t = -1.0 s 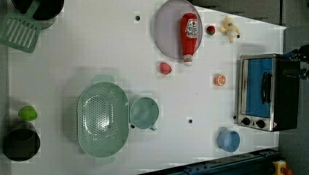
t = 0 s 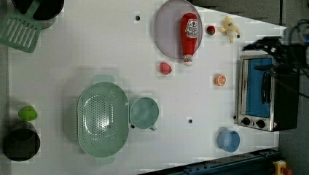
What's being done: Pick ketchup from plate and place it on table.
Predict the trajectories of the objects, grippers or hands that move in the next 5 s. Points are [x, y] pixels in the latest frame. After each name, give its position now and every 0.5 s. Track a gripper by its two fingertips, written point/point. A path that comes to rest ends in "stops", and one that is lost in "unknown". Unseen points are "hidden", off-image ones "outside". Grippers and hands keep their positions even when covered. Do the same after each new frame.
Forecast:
red ketchup bottle: [189, 37] [189, 37] [189, 37] [189, 35] [189, 33] [190, 32] [202, 37] [239, 34] [250, 56] [219, 88] [210, 89]
robot gripper: [243, 49]/[254, 68] [215, 43]/[224, 50] [192, 39]/[200, 37] [187, 37]/[194, 37] [182, 35]/[188, 37] [181, 36]/[187, 38] [193, 41]/[198, 42] [227, 38]/[232, 40] [237, 59]/[241, 60] [210, 90]/[214, 88] [209, 91]/[209, 87]

